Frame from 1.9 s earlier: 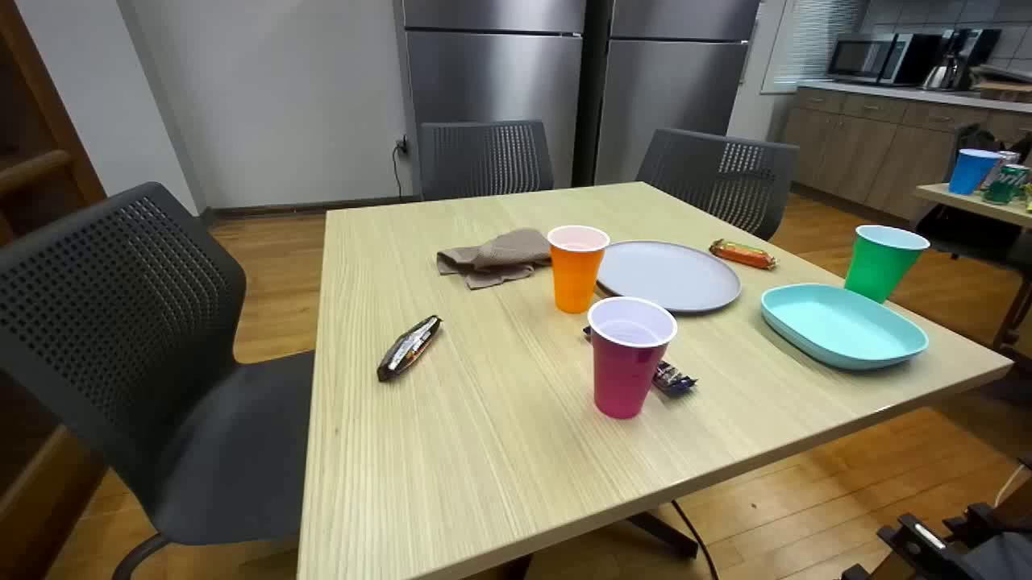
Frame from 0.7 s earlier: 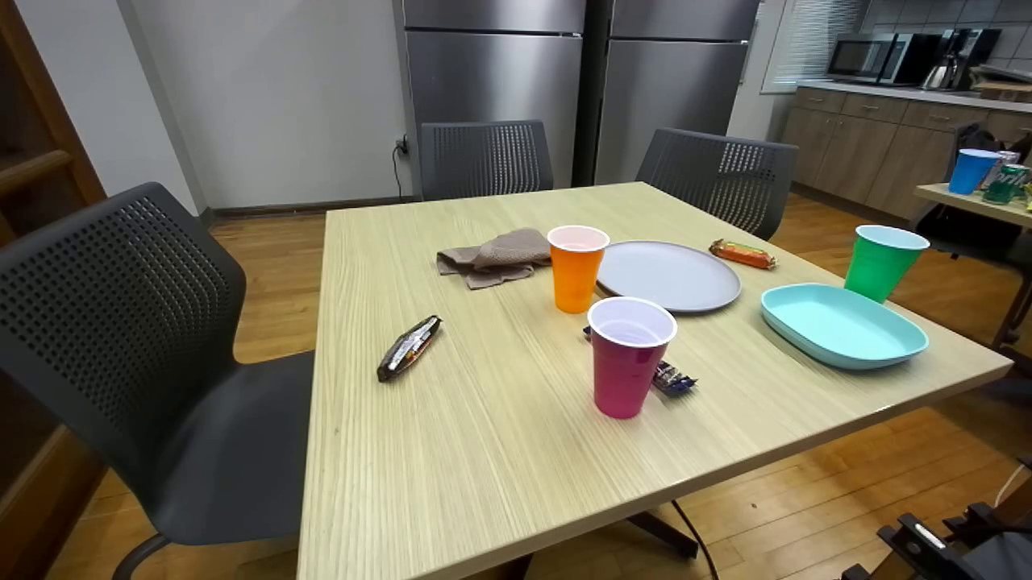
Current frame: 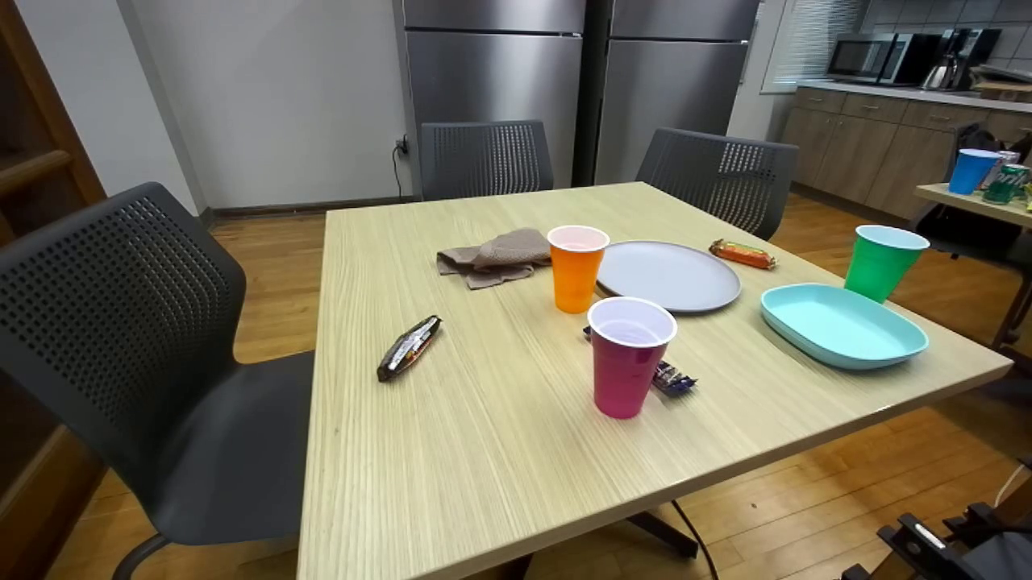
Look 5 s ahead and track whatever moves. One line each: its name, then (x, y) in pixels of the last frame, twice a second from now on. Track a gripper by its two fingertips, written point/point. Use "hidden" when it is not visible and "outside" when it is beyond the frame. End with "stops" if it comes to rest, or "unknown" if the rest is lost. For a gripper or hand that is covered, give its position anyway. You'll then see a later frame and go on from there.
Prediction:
gripper: outside outside outside (722, 49)/(648, 47) (665, 133)/(601, 133) (650, 173)/(591, 177) (647, 173)/(588, 177) (647, 173)/(588, 177) (647, 173)/(588, 177) (646, 186)/(588, 191) (642, 204)/(585, 208)

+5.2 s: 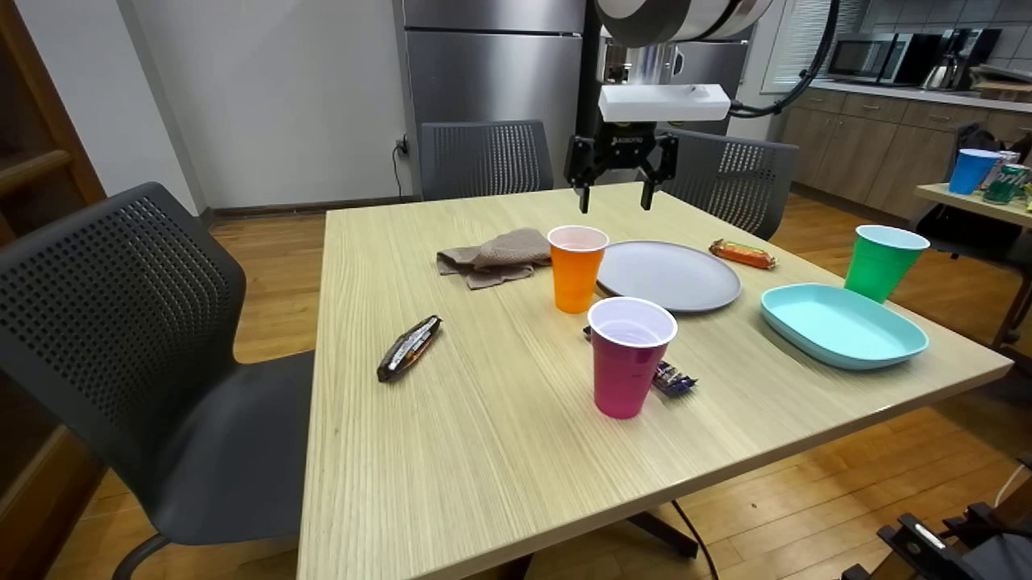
orange plastic cup: (576, 267) (576, 267) (576, 267) (576, 267) (576, 267) (575, 267) (571, 264) (573, 247) (575, 230) (585, 216) (605, 206)
gripper: (641, 208)/(584, 211) (636, 214)/(581, 215) (632, 221)/(578, 223) (626, 233)/(574, 236) (621, 242)/(570, 245) (604, 251)/(582, 253) (591, 252)/(590, 252) (591, 251)/(589, 251) (592, 224)/(590, 224) (606, 206)/(605, 206) (627, 199)/(626, 198)

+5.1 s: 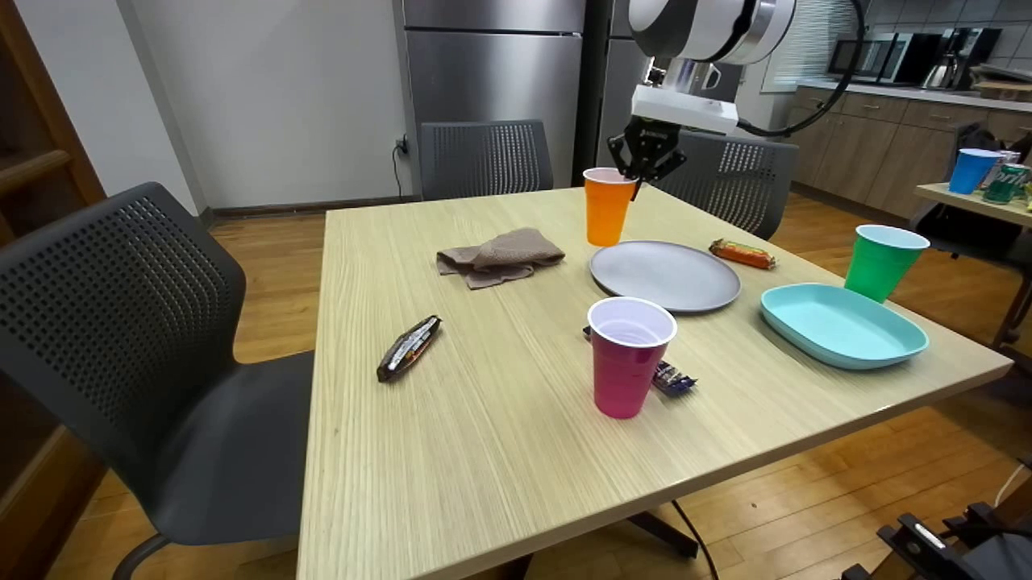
orange plastic cup: (608, 205) (614, 218) (617, 229) stops
gripper: (630, 199)/(628, 199) (635, 212)/(634, 212) (638, 222)/(636, 222) (648, 222)/(630, 220) (662, 214)/(618, 207) (669, 196)/(621, 188) (690, 181)/(641, 176) (691, 182)/(641, 177) (691, 181)/(641, 177) (714, 153)/(664, 145) (734, 145)/(684, 130)

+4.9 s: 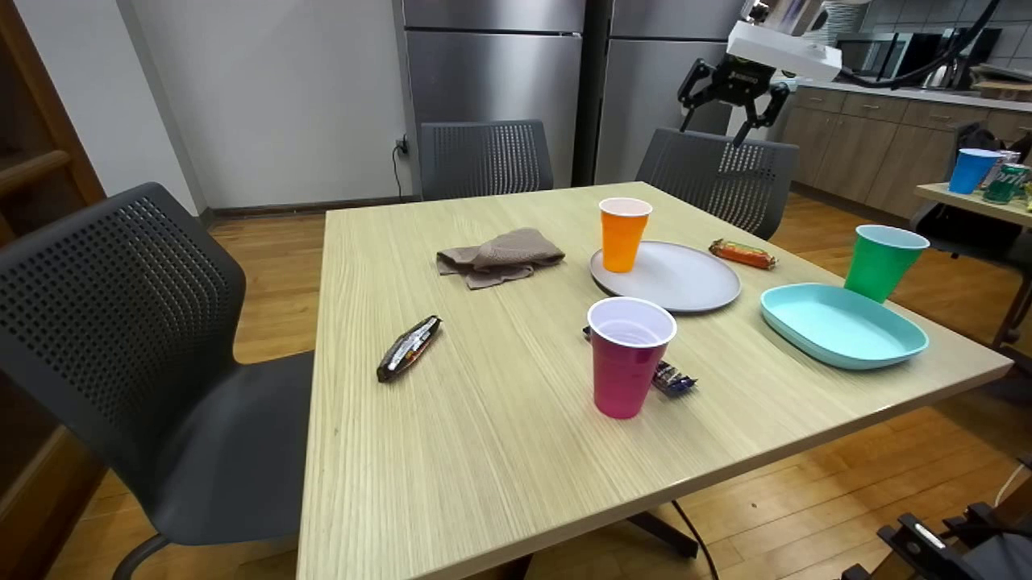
gripper: (733, 144)/(683, 130) (745, 156)/(697, 137) (781, 166)/(731, 149) (814, 172)/(761, 157) (817, 173)/(763, 159) (817, 173)/(763, 159) (817, 173)/(763, 159) (821, 175)/(767, 160) (833, 175)/(778, 162) (842, 179)/(785, 166) (861, 187)/(802, 176)

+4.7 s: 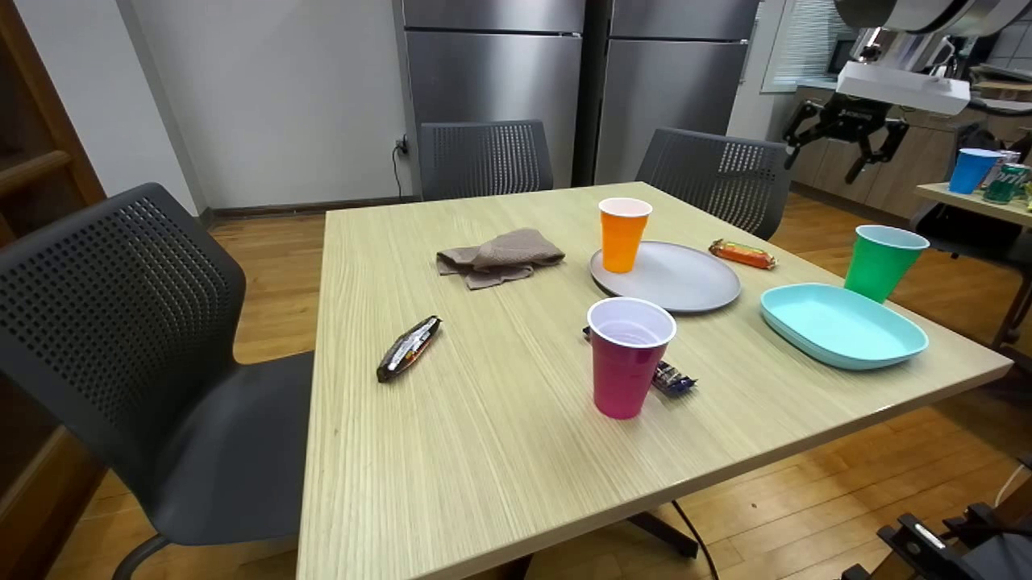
green plastic cup: (880, 263) (880, 263) (880, 263) (880, 263) (880, 263) (880, 263) (874, 261) (870, 260) (858, 249) (841, 234) (824, 218)
gripper: (846, 180)/(789, 168) (870, 194)/(810, 184) (880, 214)/(818, 206) (882, 229)/(821, 220) (882, 240)/(820, 231) (869, 244)/(830, 238) (850, 243)/(846, 243) (850, 240)/(847, 240) (855, 228)/(852, 228) (850, 205)/(847, 204) (819, 195)/(817, 195)

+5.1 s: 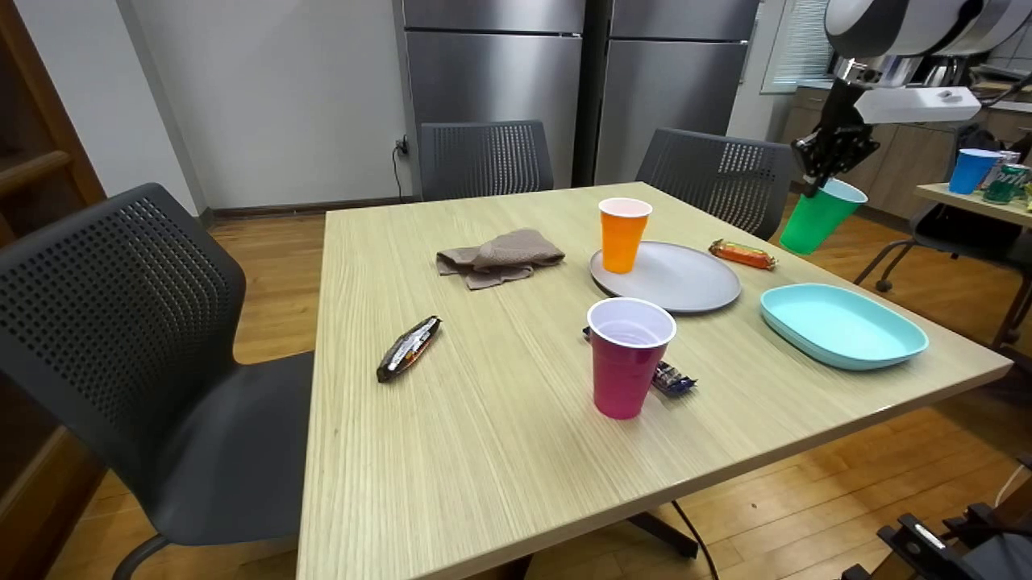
green plastic cup: (819, 214) (790, 211) (760, 212) (737, 214) (717, 219) (711, 227) (705, 234) stops
gripper: (812, 194)/(809, 195) (784, 192)/(782, 193) (754, 195)/(752, 196) (734, 197)/(733, 198) (712, 204)/(710, 205) (704, 213)/(703, 214) (707, 213)/(698, 219) (712, 194)/(688, 208) (720, 176)/(689, 186) (731, 164)/(699, 171) (751, 170)/(714, 175)

